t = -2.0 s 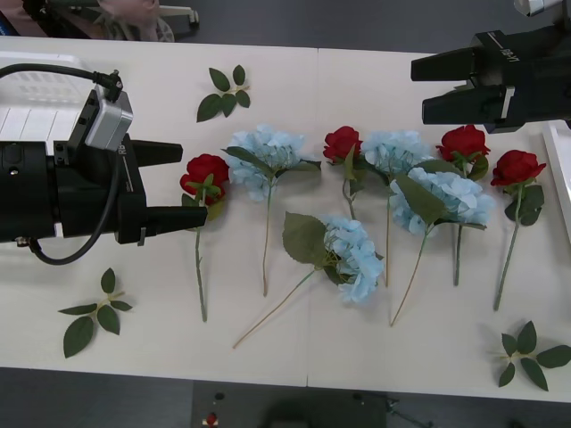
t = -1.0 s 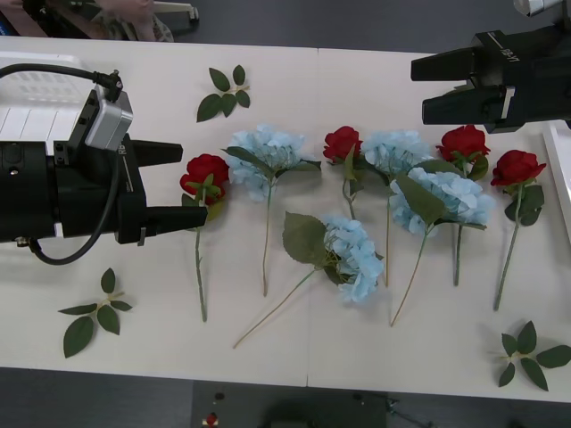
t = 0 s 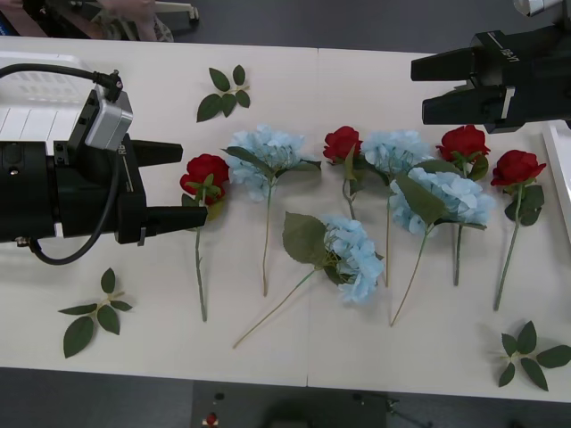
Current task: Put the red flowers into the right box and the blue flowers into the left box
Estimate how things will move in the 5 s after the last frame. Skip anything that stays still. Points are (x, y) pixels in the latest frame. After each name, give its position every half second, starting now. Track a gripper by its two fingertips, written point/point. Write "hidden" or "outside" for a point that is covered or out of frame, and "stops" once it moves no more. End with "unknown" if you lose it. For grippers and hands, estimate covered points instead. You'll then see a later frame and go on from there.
red rose: (202, 223) (202, 223) (202, 223) (202, 223) (202, 223) (202, 223) (207, 207) (237, 126) (266, 45) (428, 59) (410, 62)
red rose: (517, 218) (517, 218) (517, 218) (517, 218) (517, 218) (517, 218) (515, 218) (510, 214) (504, 210) (564, 134) hidden
left gripper: (206, 217)/(182, 153) (206, 217)/(182, 153) (202, 197)/(180, 152) (199, 177)/(179, 150) (206, 190)/(183, 171) (215, 211)/(188, 198) (228, 210)/(200, 201) (255, 117)/(238, 111) (282, 25)/(275, 21) (446, 46)/(441, 42) (420, 53)/(416, 49)
right gripper: (423, 111)/(411, 70) (423, 111)/(411, 70) (446, 137)/(449, 112) (470, 163)/(488, 154) (484, 177)/(507, 173) (496, 189)/(522, 186) (505, 199)/(531, 197) (502, 202)/(519, 200) (500, 205)/(507, 203) (555, 125)/(562, 122) outside

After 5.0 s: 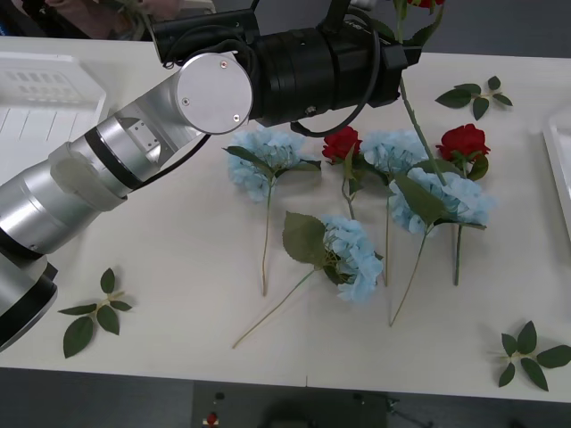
red rose: (410, 62) (410, 62) (410, 62) (410, 62) (410, 62) (410, 62) (408, 63) (414, 66) (426, 70) hidden hidden
left gripper: (420, 53)/(416, 49) (420, 53)/(416, 49) (420, 53)/(416, 49) (420, 53)/(416, 49) (420, 53)/(416, 49) (420, 53)/(416, 49) (422, 55)/(412, 50) (433, 60)/(405, 54) (398, 81)/(362, 72) (325, 126)/(292, 116) (311, 184)/(275, 172)
right gripper: outside outside outside (516, 126)/(540, 110) (428, 157)/(453, 136) (382, 153)/(404, 133) (366, 135)/(379, 126) (379, 129)/(384, 126) (394, 131)/(400, 128) outside outside

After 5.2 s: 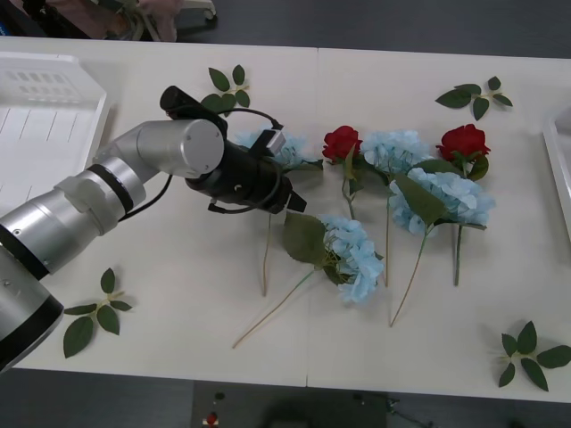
red rose: (462, 192) (462, 192) (462, 192) (462, 192) (468, 193) (492, 182) hidden hidden hidden hidden hidden
blue hydrangea: (269, 190) (283, 191) (175, 114) (43, 81) (11, 111) (16, 123) stops
blue hydrangea: (319, 267) (319, 267) (319, 267) (319, 267) (319, 267) (319, 267) (320, 268) (321, 271) (272, 237) (147, 148) (40, 91)
left gripper: (305, 207)/(268, 194) (294, 210)/(276, 201) (168, 132)/(161, 126) outside (41, 133)/(4, 120) (159, 169)/(125, 154) (258, 221)/(233, 207) (293, 267)/(280, 258) (261, 258)/(254, 252) (127, 166)/(120, 160) (20, 93)/(13, 86)
right gripper: outside outside (469, 174)/(493, 169) (464, 177)/(489, 173) (464, 178)/(478, 176) (485, 172)/(492, 170) outside outside outside outside (511, 241)/(537, 237)

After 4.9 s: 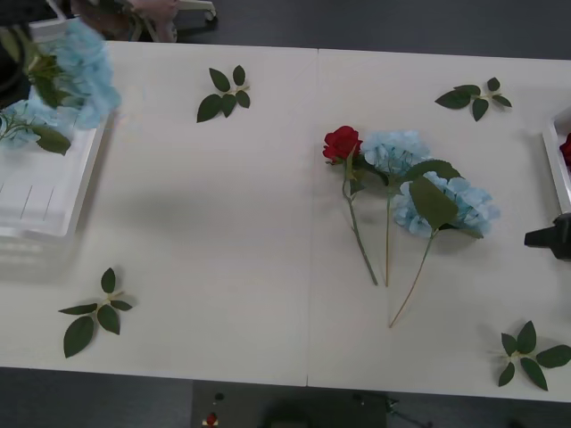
blue hydrangea: (46, 77) (14, 150) (6, 172) (5, 174) (5, 174) (5, 174) hidden hidden (5, 174) stops
blue hydrangea: (438, 228) (438, 228) (438, 228) (435, 193) (432, 149) (429, 105) (379, 59) (345, 43) (326, 46) (303, 45) (175, 78)
left gripper: (20, 93)/(13, 86) outside (72, 143)/(43, 116) (122, 160)/(97, 123) (185, 183)/(164, 131) (247, 205)/(232, 139) (272, 186)/(252, 130) (307, 152)/(289, 117) (319, 128)/(308, 111) (278, 119)/(273, 112) outside
right gripper: (525, 239)/(551, 235) (455, 249)/(481, 243) (405, 245)/(436, 243) (397, 212)/(422, 211) (398, 173)/(414, 171) (399, 134)/(407, 132) (349, 74)/(354, 72) (312, 55)/(317, 53) (300, 61)/(309, 62) (297, 60)/(316, 64) (330, 116)/(354, 117)

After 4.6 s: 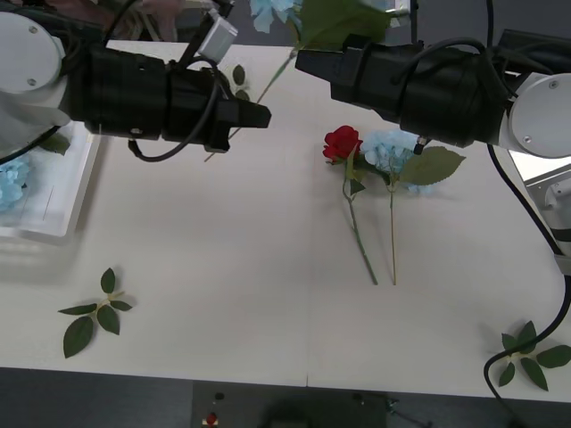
blue hydrangea: (299, 45) (144, 87) (21, 123) (26, 139) (29, 145) stops
blue hydrangea: (399, 187) (399, 187) (399, 187) (399, 187) (397, 187) (399, 186) (387, 157) (364, 109) (340, 61) (339, 45) (341, 41)
left gripper: (269, 118)/(266, 112) outside outside (70, 95)/(56, 58) (153, 141)/(138, 97) (221, 184)/(206, 130) (245, 183)/(230, 133) (271, 169)/(254, 130) (296, 155)/(278, 126) (328, 150)/(310, 128) (341, 148)/(332, 138)
right gripper: (296, 60)/(318, 64) (338, 131)/(363, 130) (372, 189)/(400, 184) (374, 196)/(402, 191) (377, 204)/(400, 199) (385, 206)/(397, 202) (371, 176)/(377, 174) (340, 128)/(346, 126) (309, 80)/(315, 78) (304, 61)/(310, 60) (305, 59)/(311, 59)

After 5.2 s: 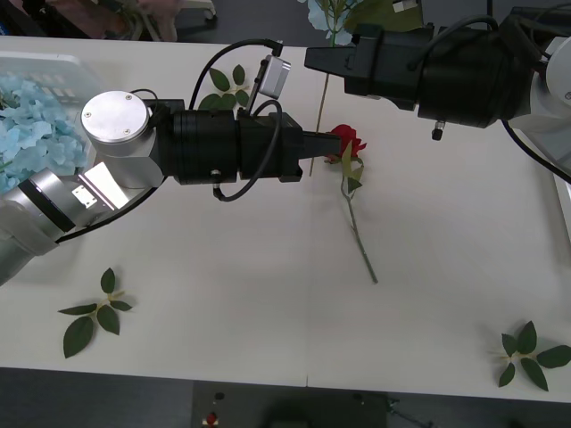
red rose: (351, 192) (351, 192) (351, 192) (351, 192) (351, 192) (351, 192) (360, 193) (371, 189) (553, 89) hidden hidden
blue hydrangea: (342, 39) (251, 44) (91, 82) (12, 119) (13, 125) (13, 126) (13, 127) hidden hidden hidden hidden
left gripper: (341, 145)/(336, 141) (224, 156)/(220, 150) outside outside outside (81, 149)/(81, 115) (227, 168)/(209, 117) (238, 212)/(229, 138) (243, 210)/(234, 137) (249, 207)/(238, 135) (252, 206)/(240, 135)
right gripper: (305, 58)/(312, 59) (299, 75)/(322, 75) (332, 141)/(362, 136) (338, 168)/(369, 164) (332, 168)/(363, 166) (334, 176)/(365, 173) (348, 180)/(369, 177) (359, 180)/(367, 177) (530, 77)/(538, 74) outside outside

